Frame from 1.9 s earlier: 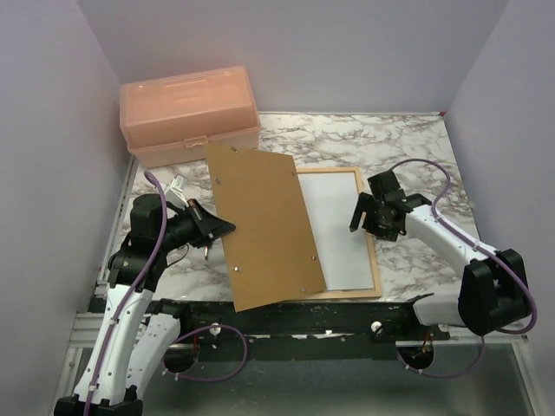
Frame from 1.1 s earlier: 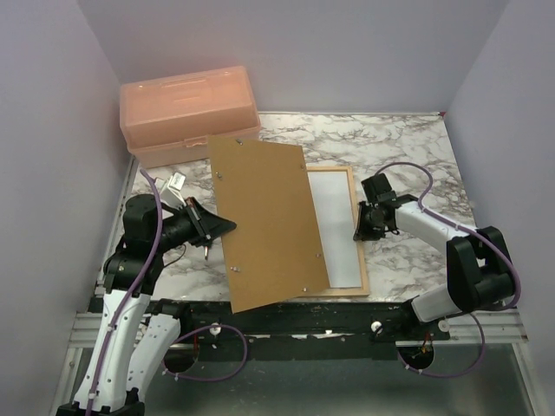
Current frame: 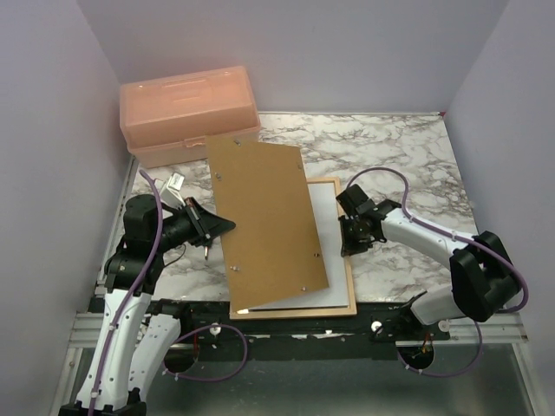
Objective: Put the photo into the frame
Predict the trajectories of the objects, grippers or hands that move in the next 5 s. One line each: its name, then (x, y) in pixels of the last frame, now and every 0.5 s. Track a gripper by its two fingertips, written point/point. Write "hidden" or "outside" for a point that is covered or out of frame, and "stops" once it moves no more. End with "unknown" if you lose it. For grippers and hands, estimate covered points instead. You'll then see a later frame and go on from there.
brown backing board: (268, 221) (269, 222) (276, 230) (280, 237) (282, 240) (284, 242) (287, 244) (292, 246) (291, 248) (290, 250) (289, 253)
robot's left gripper: (233, 222)/(233, 222) (234, 221)/(234, 221) (238, 226)/(238, 226) (243, 233)/(243, 233) (245, 234)/(245, 234) (248, 236)/(248, 236) (250, 239)/(250, 238) (255, 241)/(255, 240) (255, 246)/(262, 241) (245, 252)/(261, 245) (233, 254)/(257, 247)
robot's right gripper: (344, 253)/(348, 253) (336, 252)/(352, 251) (331, 244)/(358, 248) (332, 247)/(354, 257) (328, 249)/(349, 260) (328, 249)/(348, 260) (328, 250)/(348, 261) stops

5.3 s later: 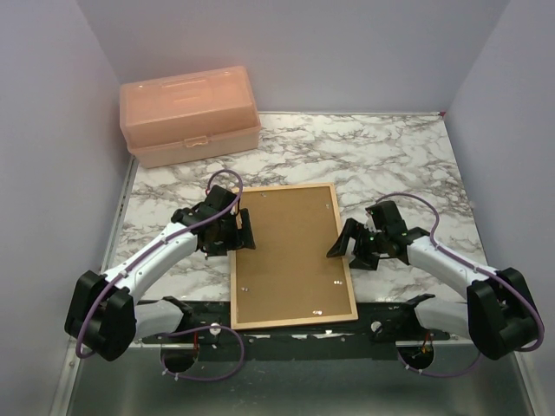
brown backing board: (289, 254) (289, 254) (285, 248) (282, 242) stops
wooden picture frame: (289, 254) (289, 254) (285, 248) (282, 242) stops
robot's left gripper: (227, 252)/(253, 246) (225, 260)/(250, 255) (230, 260)/(253, 255) (226, 248)/(251, 243) (225, 247)/(252, 240) (223, 259)/(248, 253) stops
robot's right gripper: (329, 254)/(349, 265) (328, 261)/(350, 271) (321, 262)/(344, 270) (314, 255)/(339, 263) (319, 261)/(347, 267) (322, 275)/(349, 277) (326, 269)/(350, 270) (324, 269)/(350, 269) (328, 275)/(352, 274) (330, 271)/(341, 271) (328, 269)/(344, 269)

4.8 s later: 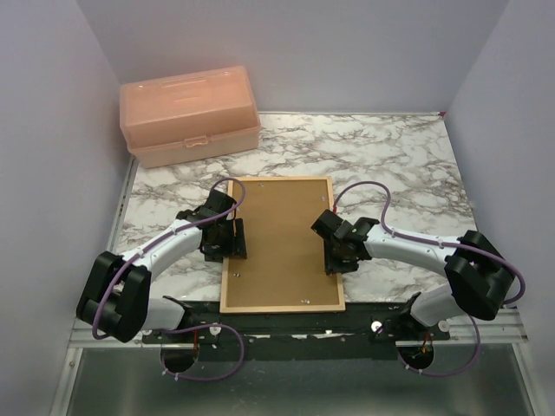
brown backing board: (282, 242) (282, 241) (282, 241) (282, 241) (282, 241) (282, 241) (286, 241) (297, 243) stops
wooden picture frame: (282, 242) (282, 241) (282, 241) (282, 241) (282, 241) (282, 241) (286, 241) (297, 243) stops
robot's left gripper: (225, 259)/(245, 256) (226, 260)/(245, 256) (226, 260)/(245, 257) (225, 258)/(247, 254) (224, 266)/(245, 262) (225, 273)/(239, 270) (231, 274)/(244, 273) (242, 273)/(260, 274) (244, 273)/(251, 274) (243, 273)/(250, 273) (242, 273)/(255, 273)
robot's right gripper: (330, 270)/(341, 270) (331, 267)/(343, 267) (338, 264)/(342, 264) (327, 262)/(352, 264) (318, 264)/(344, 268) (317, 264)/(342, 268) (320, 266)/(346, 270) (332, 272)/(358, 277) stops

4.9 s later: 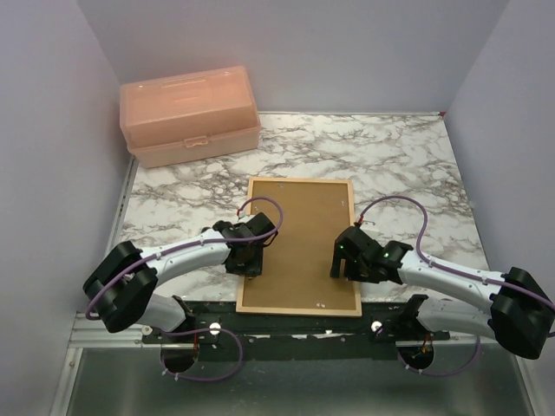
brown backing board: (300, 244) (300, 244) (299, 244) (298, 245) (289, 255) (289, 255) (289, 255) (289, 255) (288, 254) (288, 253) (292, 253)
wooden picture frame: (300, 244) (300, 244) (299, 244) (298, 245) (289, 255) (289, 255) (289, 255) (289, 255) (288, 254) (288, 253) (292, 253)
robot's left gripper: (242, 273)/(256, 273) (244, 273)/(246, 274) (241, 274)/(261, 273) (241, 277)/(259, 275) (232, 291)/(256, 287) (226, 264)/(252, 256) (225, 257)/(250, 249) (227, 258)/(249, 251) (227, 259)/(249, 253) (228, 259)/(249, 253) (239, 258)/(258, 253)
robot's right gripper: (332, 273)/(358, 277) (331, 272)/(358, 277) (330, 271)/(358, 276) (328, 271)/(357, 277) (323, 276)/(350, 282) (318, 250)/(347, 257) (322, 216)/(349, 222) (320, 204)/(342, 207) (333, 205)/(338, 206) (328, 208)/(349, 210) (326, 229)/(350, 236)

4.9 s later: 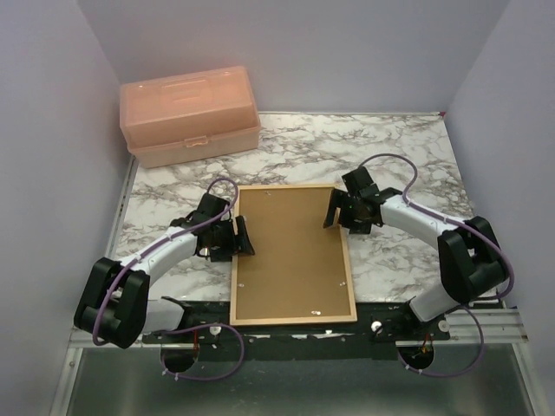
brown backing board: (290, 251) (302, 258) (304, 259) (304, 259) (304, 259) (304, 258) (304, 257) (304, 257) (302, 255) (290, 238) (289, 233)
wooden picture frame: (290, 251) (302, 258) (304, 259) (304, 259) (304, 259) (304, 258) (304, 257) (304, 257) (302, 255) (290, 238) (289, 233)
robot's left gripper: (234, 258)/(253, 252) (248, 266)/(268, 262) (243, 263)/(268, 259) (240, 231)/(265, 226) (241, 225)/(261, 222) (250, 221)/(251, 221) (239, 219)/(260, 215) (231, 257)/(253, 253) (246, 264)/(265, 259) (247, 271)/(266, 266) (267, 277)/(286, 272)
robot's right gripper: (326, 224)/(350, 231) (335, 235)/(359, 242) (334, 238)/(360, 247) (334, 239)/(360, 248) (334, 240)/(360, 248) (334, 240)/(361, 248) (336, 241)/(363, 251) (339, 250)/(365, 260) (331, 249)/(358, 258) (311, 204)/(337, 210) (307, 185)/(335, 189)

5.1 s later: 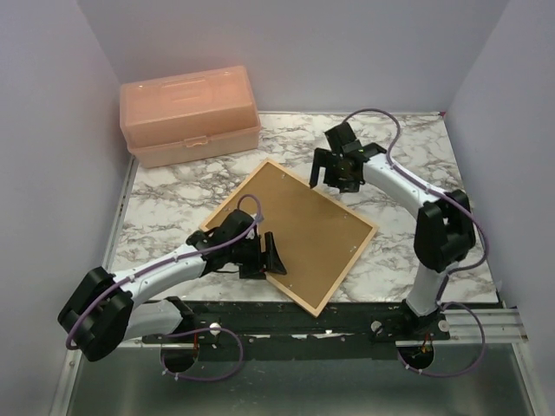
robot's left gripper: (267, 276)/(285, 271) (259, 258)/(278, 255) (252, 261)/(271, 256) (245, 259)/(265, 254) (220, 252)/(242, 245) (193, 241)/(216, 229) (210, 244)/(231, 233) (221, 255)/(242, 248) (224, 279)/(243, 273) (225, 293)/(244, 286) (222, 276)/(248, 268)
robot's right gripper: (313, 186)/(341, 191) (341, 244)/(369, 254) (347, 262)/(363, 269) (355, 255)/(356, 255) (363, 236)/(370, 238) (347, 240)/(375, 249) (335, 245)/(362, 256) (342, 243)/(370, 250) (344, 243)/(373, 249) (345, 243)/(373, 250) (343, 227)/(371, 236)

